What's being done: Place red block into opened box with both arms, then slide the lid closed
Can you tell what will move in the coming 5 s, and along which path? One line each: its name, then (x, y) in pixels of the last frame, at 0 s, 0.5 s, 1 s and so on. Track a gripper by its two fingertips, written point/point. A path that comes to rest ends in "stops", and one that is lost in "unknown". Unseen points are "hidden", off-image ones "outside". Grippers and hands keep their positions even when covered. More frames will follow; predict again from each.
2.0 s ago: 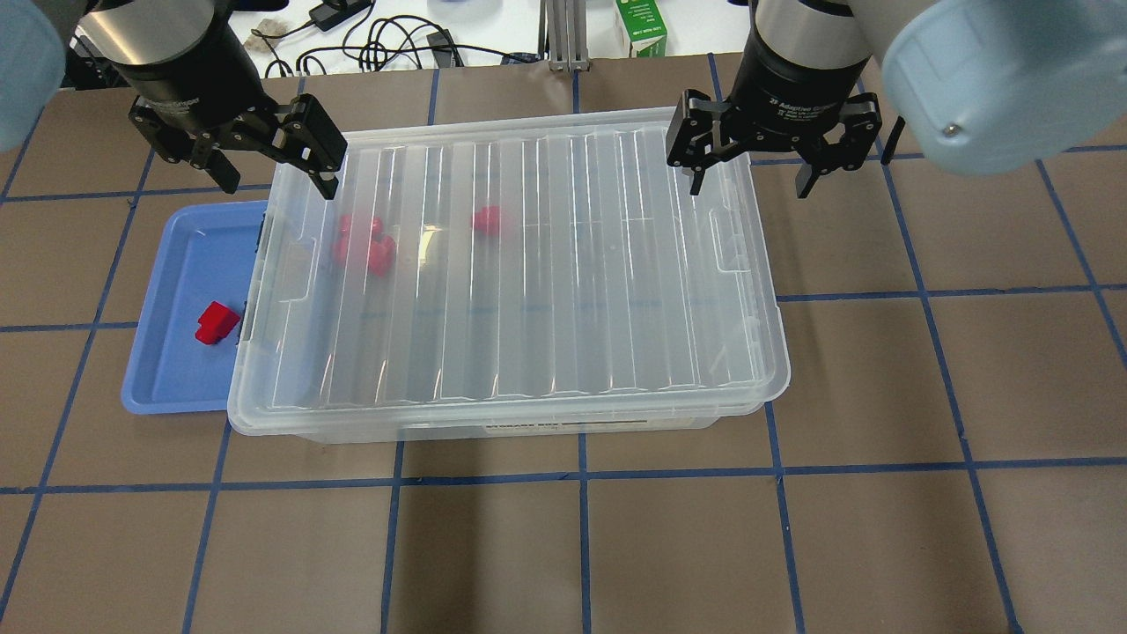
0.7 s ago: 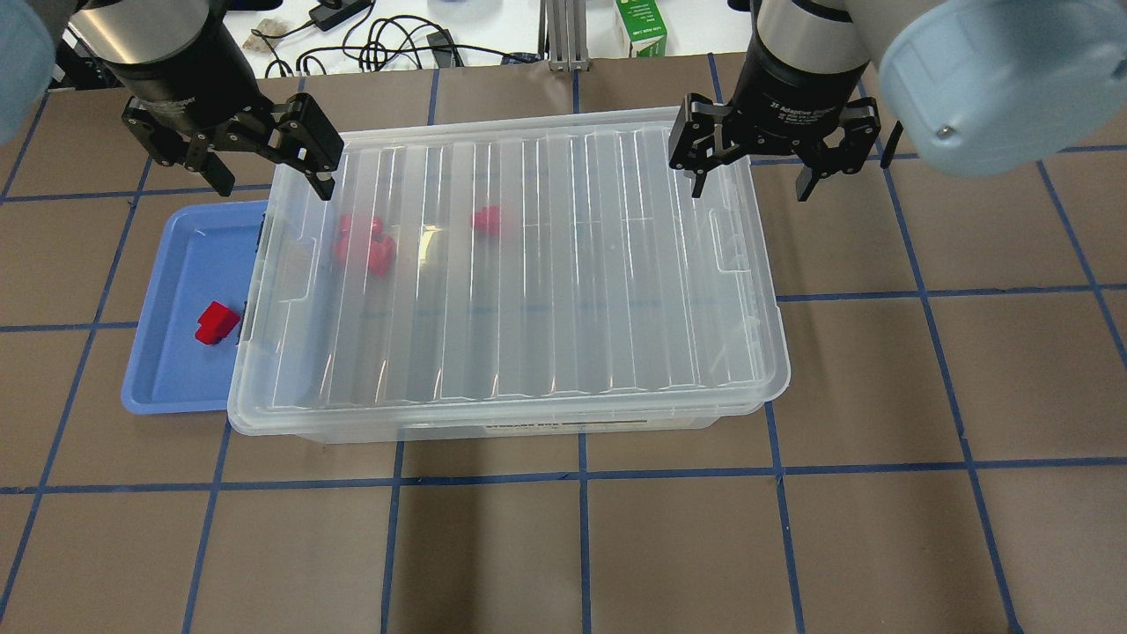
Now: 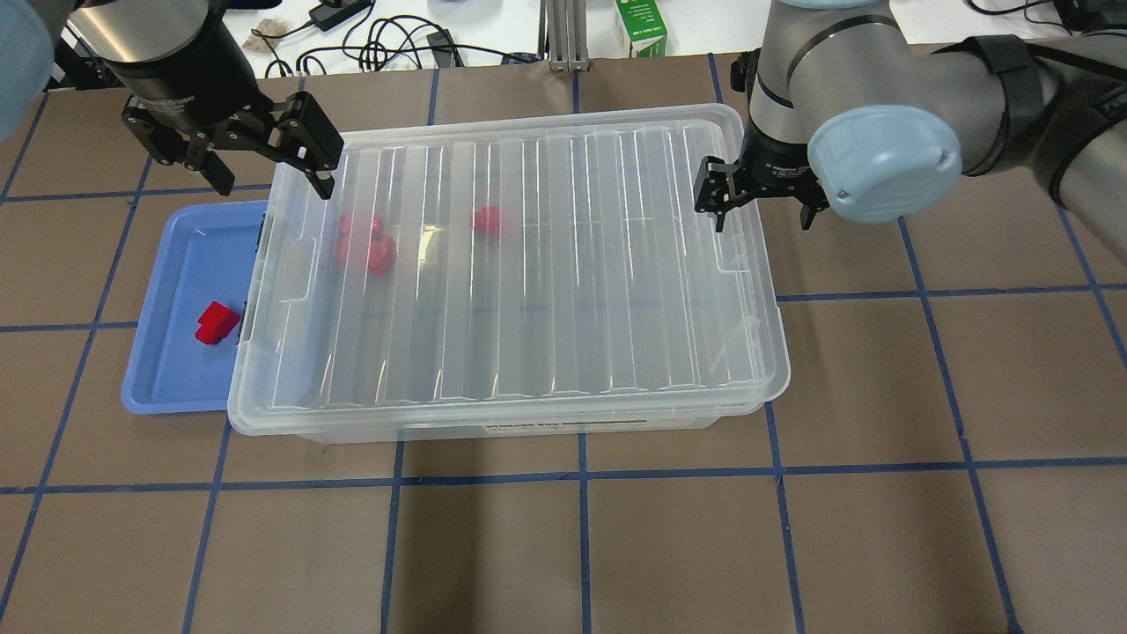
clear plastic lid: (511, 269) (518, 268) (579, 264) (649, 260) (694, 255) stops
red block: (217, 322) (217, 322) (217, 322) (217, 322) (217, 322) (217, 322) (217, 322) (213, 319) (197, 305) (182, 291) (170, 241)
robot's left gripper: (235, 189)/(327, 192) (235, 189)/(327, 192) (234, 190)/(326, 192) (169, 198)/(259, 191) (81, 252)/(158, 239) (109, 292)/(168, 295) (145, 303)/(193, 317) (170, 311)/(216, 325) (194, 314)/(232, 324) (191, 299)/(210, 304) (153, 238)/(176, 241)
robot's right gripper: (730, 231)/(808, 228) (753, 250)/(831, 245) (805, 245)/(887, 235) (875, 240)/(960, 228) (919, 238)/(1006, 226) (922, 239)/(1009, 226) (926, 237)/(1014, 224) (884, 209)/(971, 208) (790, 164)/(885, 175) (762, 164)/(857, 175) (762, 164)/(857, 175)

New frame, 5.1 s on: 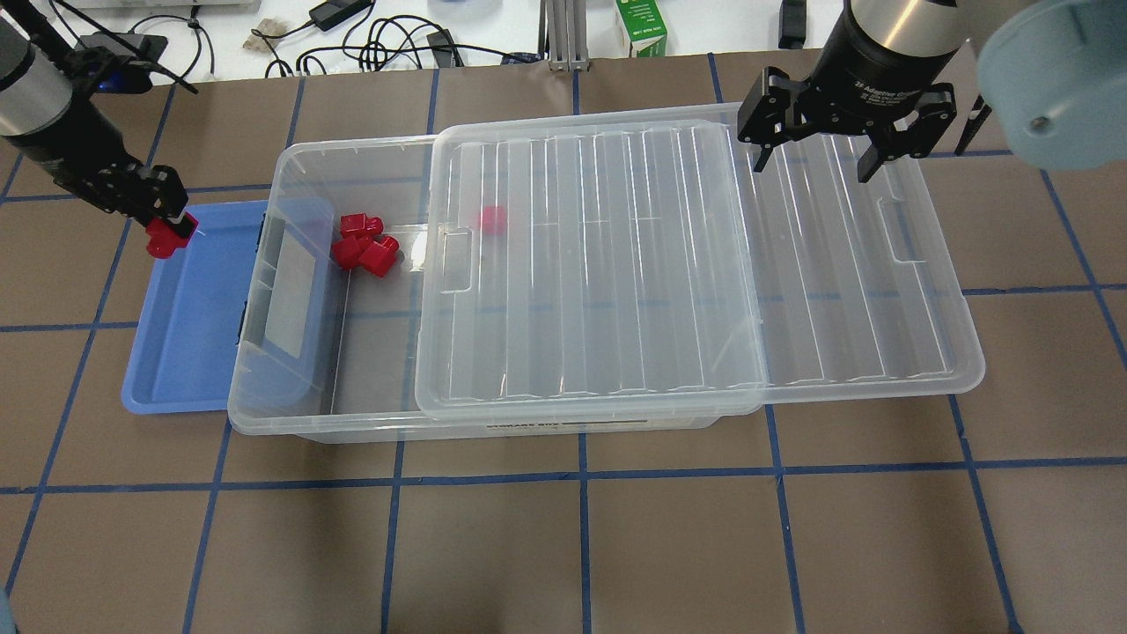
red block: (169, 234) (282, 261) (345, 290) (348, 310) (351, 325) (353, 339) (361, 351) (367, 357) (377, 372) stops
robot's left gripper: (163, 234)/(187, 236) (278, 256)/(305, 255) (336, 291)/(363, 288) (341, 312)/(367, 310) (339, 337)/(364, 334) (347, 345)/(372, 343) (355, 351)/(379, 348) (358, 352)/(382, 350) (344, 334)/(387, 330) (308, 284)/(379, 278) (290, 227)/(374, 226)
robot's right gripper: (762, 164)/(857, 175) (763, 168)/(858, 178) (765, 168)/(860, 178) (768, 169)/(863, 179) (769, 172)/(864, 182) (769, 172)/(864, 182) (768, 172)/(863, 182) (795, 168)/(891, 174) (901, 171)/(1002, 167) (1025, 184)/(1123, 179) (998, 237)/(1083, 236)

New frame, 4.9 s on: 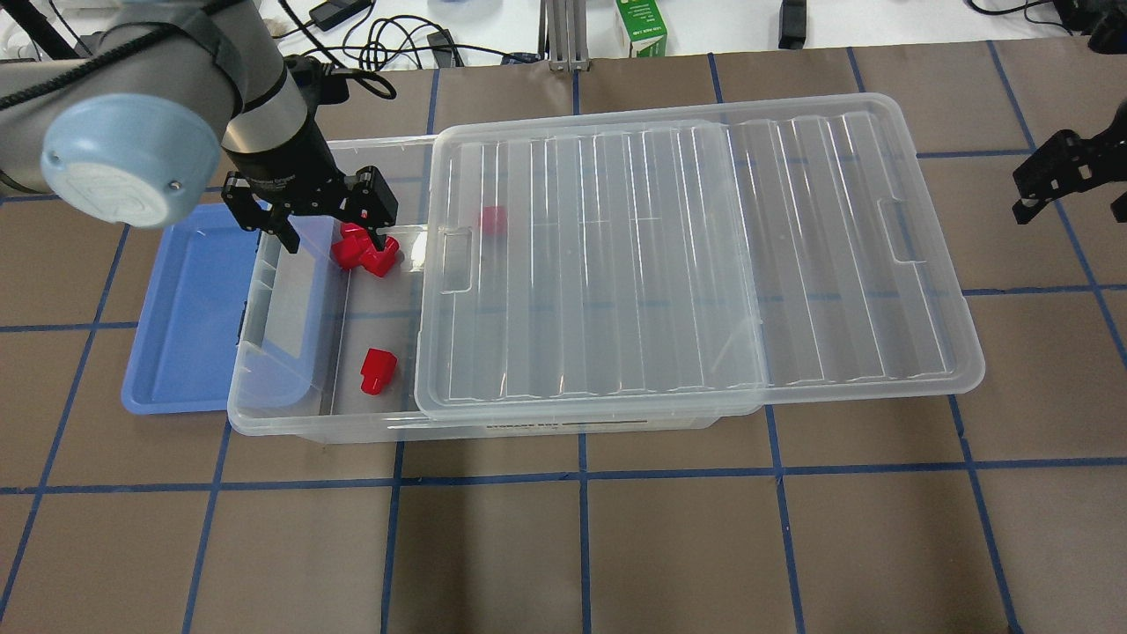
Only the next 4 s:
clear plastic lid: (699, 255) (699, 255) (652, 260) (574, 267) (519, 269) stops
robot's left gripper: (295, 237)/(377, 235) (269, 201)/(356, 205) (243, 185)/(333, 186) (236, 186)/(326, 186) stops
robot's right gripper: (1010, 227)/(1097, 226) (970, 256)/(1050, 258) (919, 252)/(996, 257) (831, 251)/(907, 258) (782, 252)/(858, 260) (781, 225)/(859, 231) (759, 154)/(853, 161) (735, 146)/(834, 152) (740, 146)/(840, 150)

